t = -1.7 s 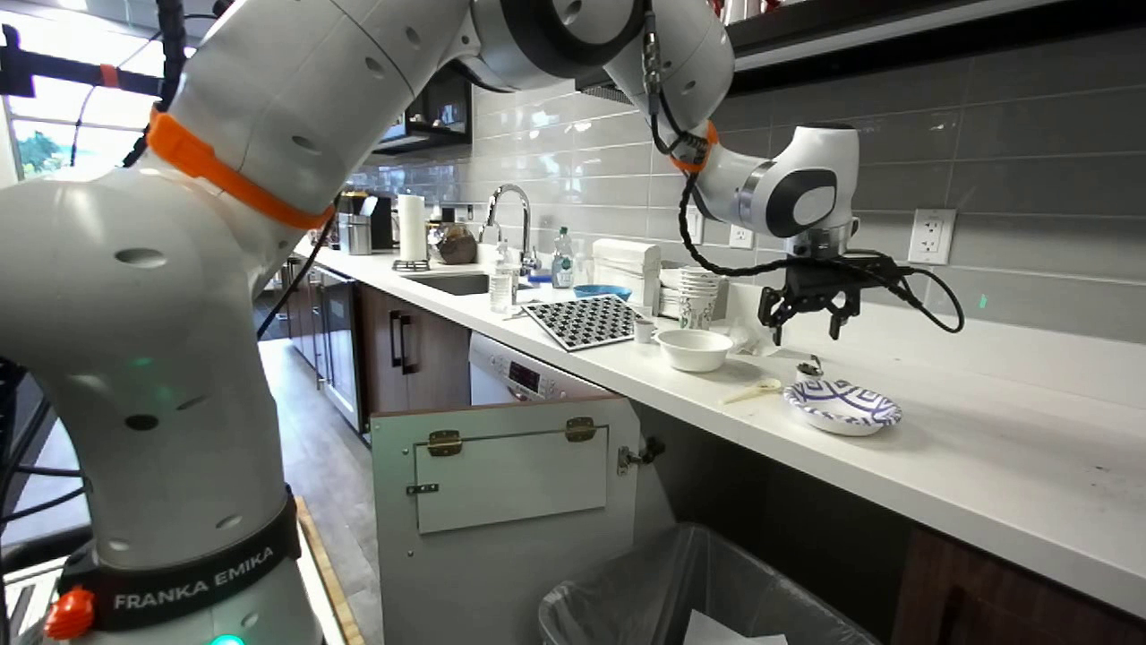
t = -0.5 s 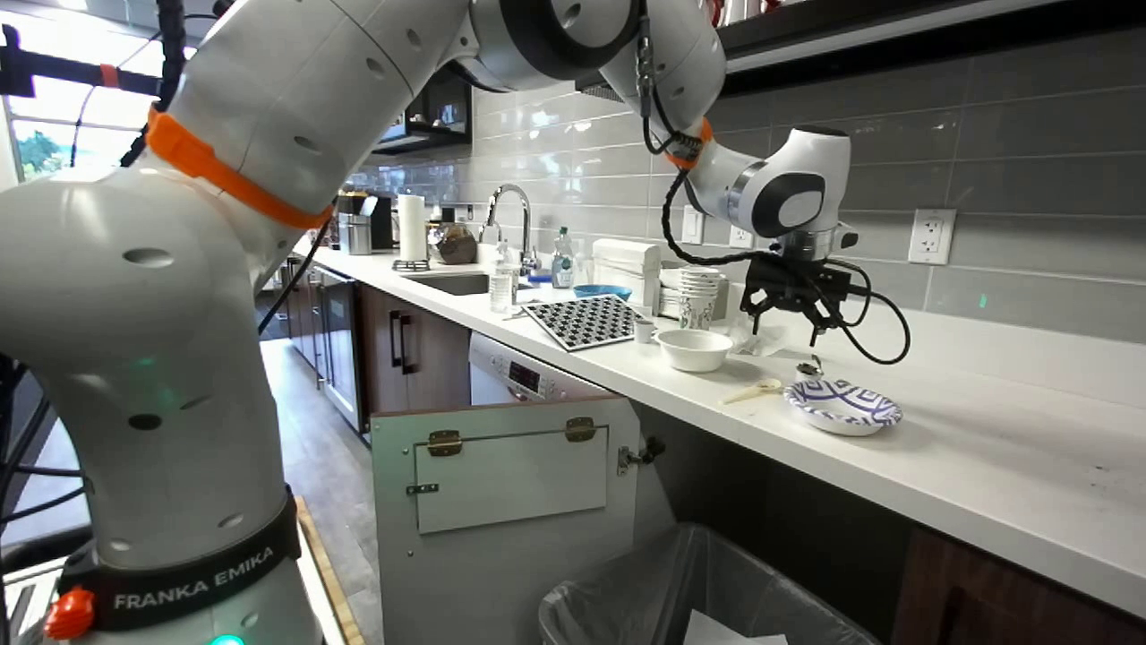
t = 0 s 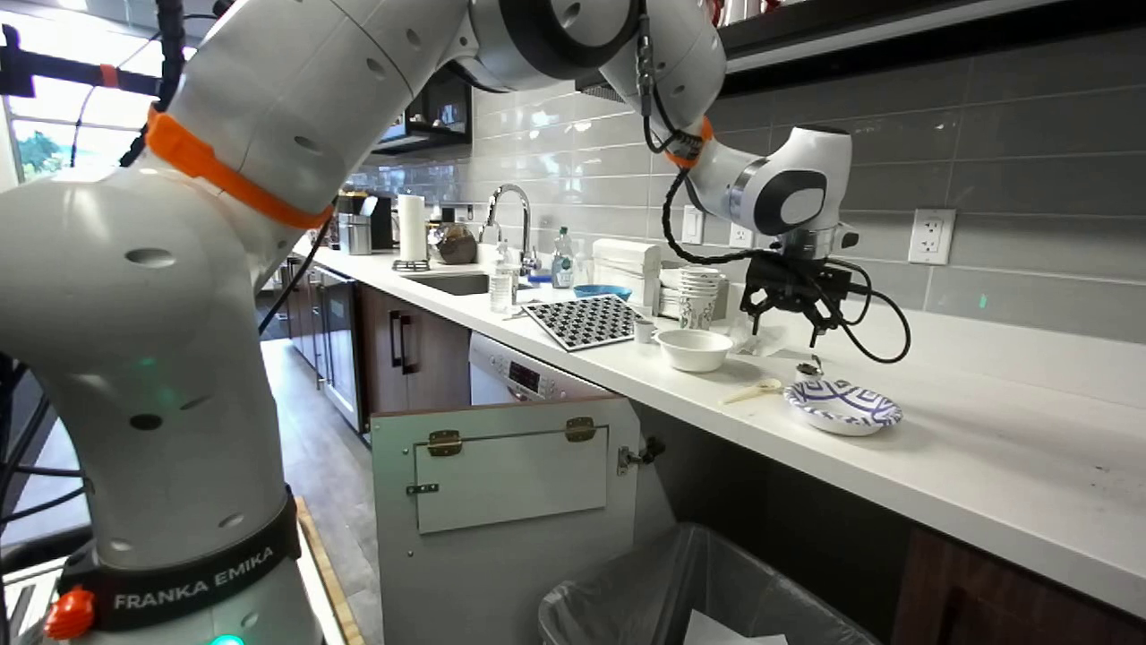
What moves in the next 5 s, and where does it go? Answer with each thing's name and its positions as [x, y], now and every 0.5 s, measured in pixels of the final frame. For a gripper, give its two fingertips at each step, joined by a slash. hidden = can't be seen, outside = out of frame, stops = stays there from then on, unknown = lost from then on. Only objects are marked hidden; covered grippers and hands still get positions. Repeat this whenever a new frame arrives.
cream plastic spoon: [756, 391] [756, 391] [756, 391] [756, 391] [756, 391] [756, 391] [756, 391] [756, 391] [759, 391] [746, 376] [747, 360]
gripper: [810, 344]/[758, 334] [780, 362]/[732, 343] [763, 387]/[715, 371] [765, 383]/[717, 368] [765, 380]/[727, 368] [773, 385]/[725, 368] [767, 394]/[725, 377] [756, 395]/[741, 389] [757, 394]/[750, 392] [749, 384]/[742, 382] [751, 364]/[743, 363]

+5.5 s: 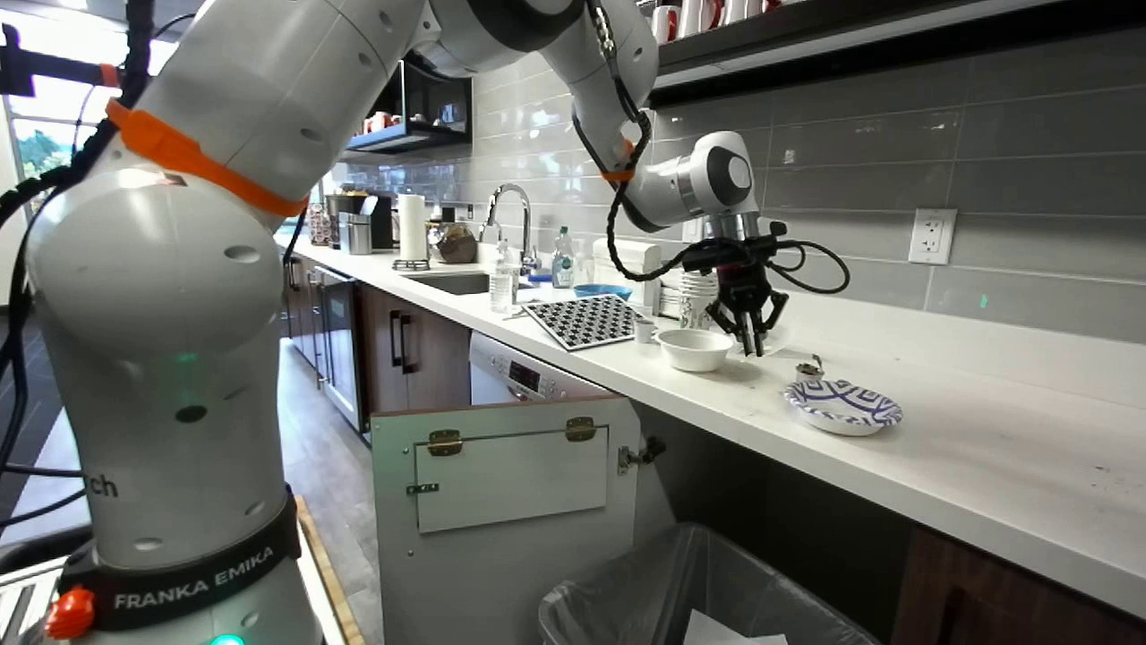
cream plastic spoon: [752, 351] [747, 338] [743, 330] [740, 323] [739, 322] [738, 322] [738, 322] [738, 322] [738, 322] [738, 309] [738, 292]
gripper: [760, 355]/[752, 356] [754, 340]/[746, 342] [746, 324]/[739, 326] [747, 320]/[741, 324] [744, 322]/[738, 326] [745, 321]/[739, 324] [745, 321]/[739, 324] [745, 321]/[739, 324] [745, 320]/[739, 324] [747, 310]/[741, 314] [746, 290]/[742, 295]

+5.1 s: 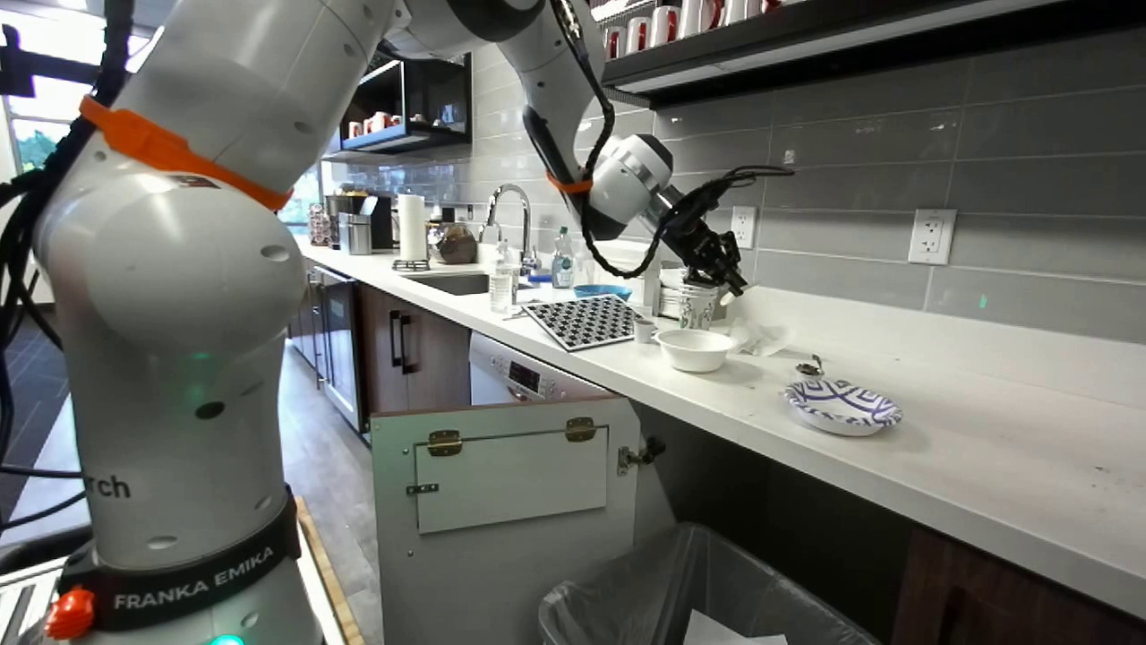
cream plastic spoon: [738, 290] [730, 281] [722, 272] [720, 262] [724, 253] [729, 244] [734, 235] [723, 223] [720, 216] [726, 214] [738, 219]
gripper: [745, 287]/[741, 292] [738, 273]/[735, 278] [729, 265]/[726, 269] [726, 255]/[724, 257] [730, 241]/[729, 243] [737, 233]/[735, 235] [737, 234]/[736, 235] [725, 226]/[724, 227] [721, 216]/[720, 216] [726, 214]/[725, 214] [740, 217]/[739, 218]

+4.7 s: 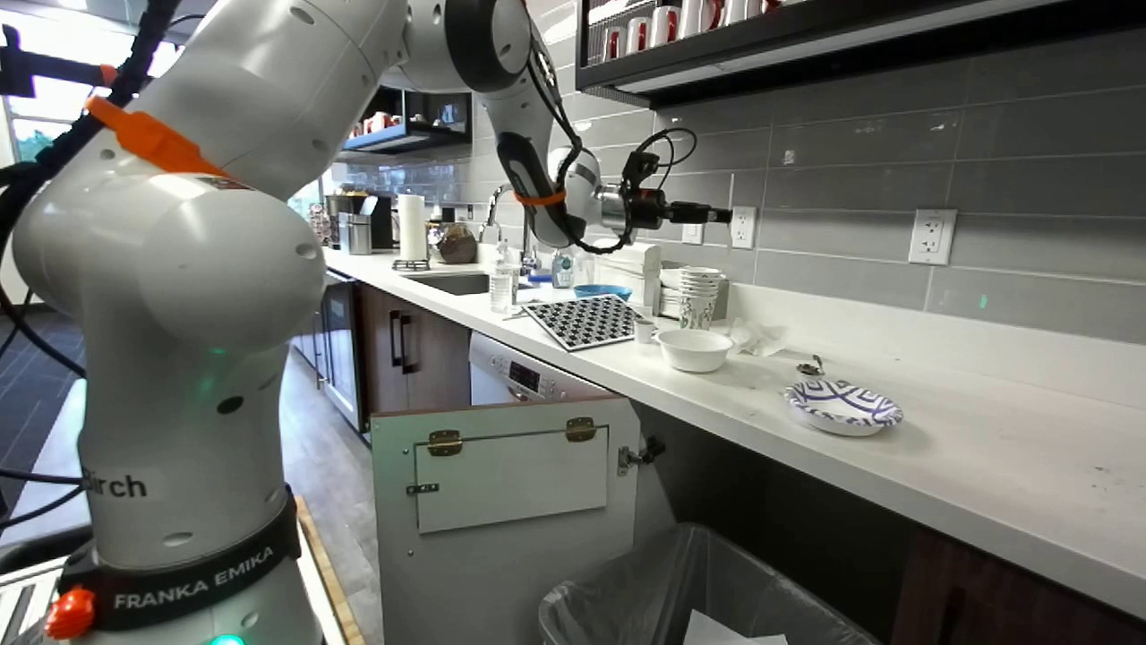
cream plastic spoon: [729, 213] [740, 225] [747, 245] [742, 264] [750, 273] [759, 281] [764, 292] [754, 314] [743, 338] [742, 355] [744, 361]
gripper: [731, 213]/[730, 214] [743, 220]/[742, 223] [753, 240]/[751, 244] [749, 258]/[745, 262] [758, 270]/[753, 275] [769, 283]/[763, 288] [773, 285]/[766, 290] [759, 315]/[751, 317] [748, 336]/[740, 338] [748, 355]/[740, 356] [752, 364]/[744, 364]

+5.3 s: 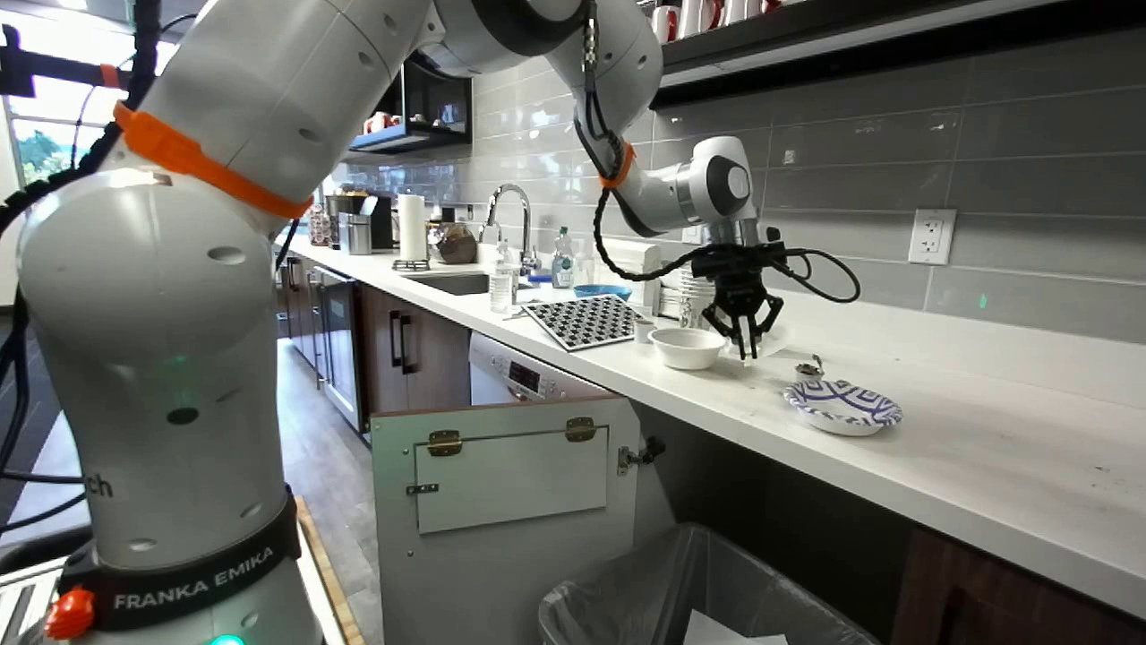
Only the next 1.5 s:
cream plastic spoon: [747, 357] [740, 377] stops
gripper: [755, 357]/[747, 358] [766, 359]/[741, 361] [779, 345]/[728, 352] [771, 312]/[721, 325]

